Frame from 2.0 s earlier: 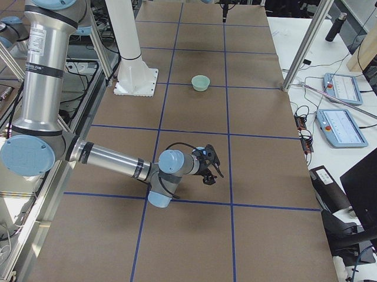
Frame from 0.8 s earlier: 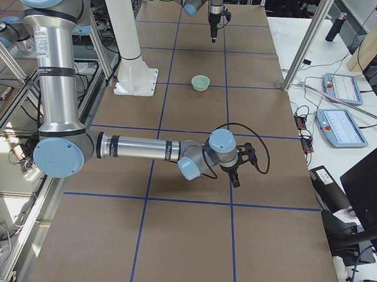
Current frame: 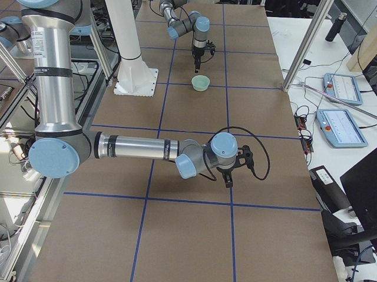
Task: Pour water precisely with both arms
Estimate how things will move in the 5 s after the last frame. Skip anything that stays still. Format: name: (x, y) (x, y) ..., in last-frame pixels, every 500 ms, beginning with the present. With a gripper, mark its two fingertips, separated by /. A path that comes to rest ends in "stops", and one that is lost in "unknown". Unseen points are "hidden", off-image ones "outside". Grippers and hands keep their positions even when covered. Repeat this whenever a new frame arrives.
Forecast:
light green bowl: (200, 83) (200, 83) (200, 83) (200, 83) (200, 83) (200, 82) (205, 76) (209, 67) (210, 53) (212, 40) (212, 32)
robot's left gripper: (198, 63)/(198, 71) (199, 68)/(199, 76) (199, 71)/(200, 78) (200, 73)/(200, 79) (200, 76)/(200, 77) (200, 76)/(200, 76) (203, 72)/(203, 72) (210, 62)/(210, 62) (214, 47)/(214, 47) (215, 31)/(215, 32) (215, 25)/(215, 25)
robot's right gripper: (223, 163)/(228, 182) (221, 163)/(225, 182) (218, 166)/(222, 184) (217, 167)/(221, 186) (216, 167)/(220, 186) stops

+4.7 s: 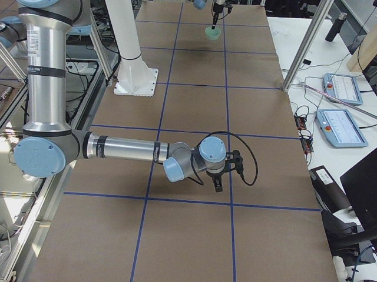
robot's left gripper: (215, 27)/(215, 27) (213, 25)/(213, 26) (212, 26)/(212, 26) (211, 26)/(211, 27) (214, 23)/(213, 26) (221, 12)/(220, 17) outside/(223, 2) outside stops
robot's right gripper: (214, 167)/(218, 186) (214, 167)/(218, 186) (215, 167)/(218, 186) (215, 167)/(218, 186) (216, 166)/(220, 185) (219, 165)/(223, 184) (223, 159)/(226, 178) (219, 161)/(221, 180) (215, 167)/(217, 186) stops

